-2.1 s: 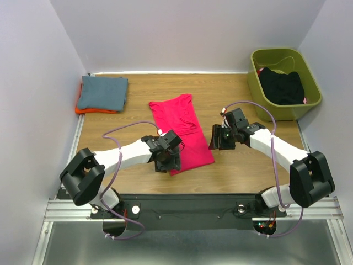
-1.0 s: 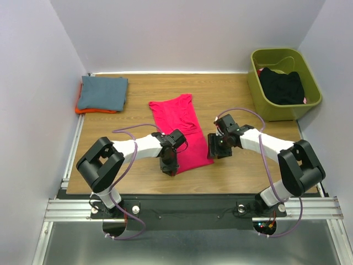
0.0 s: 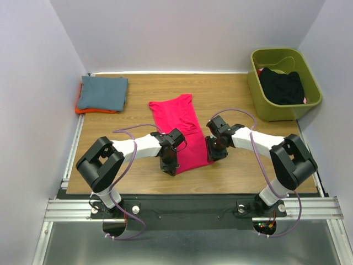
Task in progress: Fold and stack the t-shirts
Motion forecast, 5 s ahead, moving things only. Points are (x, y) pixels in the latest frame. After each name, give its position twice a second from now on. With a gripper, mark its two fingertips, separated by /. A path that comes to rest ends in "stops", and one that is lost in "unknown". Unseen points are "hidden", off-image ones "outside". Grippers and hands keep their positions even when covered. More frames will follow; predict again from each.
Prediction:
pink t-shirt: (181, 134) (182, 135) (193, 143) (194, 142) (195, 134) (194, 133) (190, 131) stops
robot's left gripper: (174, 175)/(174, 175) (174, 174)/(175, 174) (181, 192)/(181, 192) (179, 159)/(180, 159) (176, 144)/(176, 144) (171, 135)/(171, 135) (167, 131)/(167, 131) (162, 128)/(169, 127) (158, 120)/(171, 118) (157, 126)/(168, 126) (158, 125)/(167, 126)
robot's right gripper: (207, 161)/(212, 161) (213, 162)/(213, 162) (226, 176)/(226, 176) (226, 141)/(226, 141) (217, 118)/(217, 118) (208, 111)/(208, 111) (202, 110)/(202, 110) (199, 111)/(204, 110) (199, 111)/(205, 110) (205, 122)/(213, 123) (196, 106)/(202, 104)

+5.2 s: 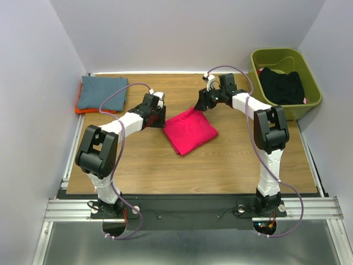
pink t-shirt: (190, 131) (190, 131) (190, 131) (193, 127) (193, 127) (192, 127) (192, 128) (190, 125) stops
robot's left gripper: (159, 124)/(165, 125) (161, 125)/(164, 125) (164, 124)/(164, 124) (168, 120)/(168, 120) (167, 117)/(169, 117) (166, 104)/(175, 104) (172, 116)/(175, 115) (168, 110)/(173, 109) (178, 116)/(184, 115) (177, 138)/(178, 138) (176, 131)/(181, 130)
robot's right gripper: (194, 109)/(199, 105) (191, 109)/(194, 106) (193, 107)/(193, 107) (198, 100)/(198, 100) (200, 105)/(202, 104) (196, 93)/(200, 93) (190, 105)/(193, 106) (198, 104)/(200, 106) (194, 108)/(196, 109) (203, 139)/(204, 141) (204, 118)/(205, 119)

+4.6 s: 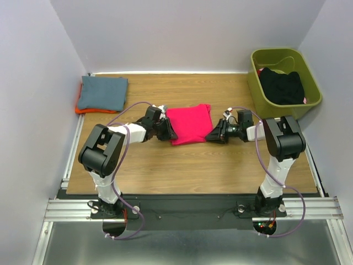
pink t-shirt: (190, 124) (191, 125) (191, 125) (191, 125) (191, 125) (191, 125) (191, 125) (190, 123) (190, 124) (188, 125) (171, 116)
robot's left gripper: (176, 137)/(177, 137) (178, 131)/(183, 129) (177, 141)/(181, 140) (162, 130)/(176, 125) (124, 128)/(139, 120) (126, 137)/(140, 131) (138, 141)/(151, 133) (157, 136)/(167, 126) (169, 131)/(177, 121) (173, 124)/(177, 118) (168, 117)/(168, 117)
robot's right gripper: (205, 138)/(206, 139) (203, 111)/(204, 112) (198, 116)/(200, 117) (194, 109)/(199, 110) (173, 143)/(178, 138) (173, 147)/(178, 142) (177, 142)/(177, 142) (177, 133)/(177, 133) (175, 134)/(175, 134) (172, 133)/(172, 133) (172, 139)/(181, 130)

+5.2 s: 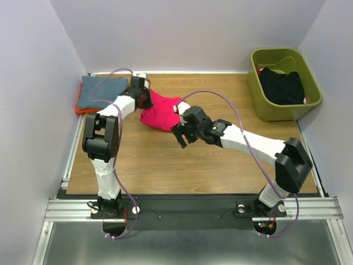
pink t-shirt: (162, 112) (137, 96) (119, 85) (115, 85) (110, 87) (106, 89) stops
robot's left gripper: (151, 105)/(151, 105) (120, 85)/(120, 85) (111, 71)/(111, 72) (99, 72)/(99, 72) (99, 81)/(99, 82) (85, 80)/(95, 84) (84, 77)/(99, 78) (70, 78)/(92, 71) (61, 147)/(81, 134) (59, 151)/(77, 138) (64, 146)/(80, 133)
robot's right gripper: (179, 140)/(192, 130) (184, 147)/(197, 138) (179, 145)/(192, 137) (179, 146)/(192, 138) (180, 148)/(194, 140) (181, 149)/(194, 141) (187, 144)/(202, 136) (235, 115)/(255, 117) (276, 106)/(299, 113) (276, 113)/(300, 118) (275, 115)/(299, 119)

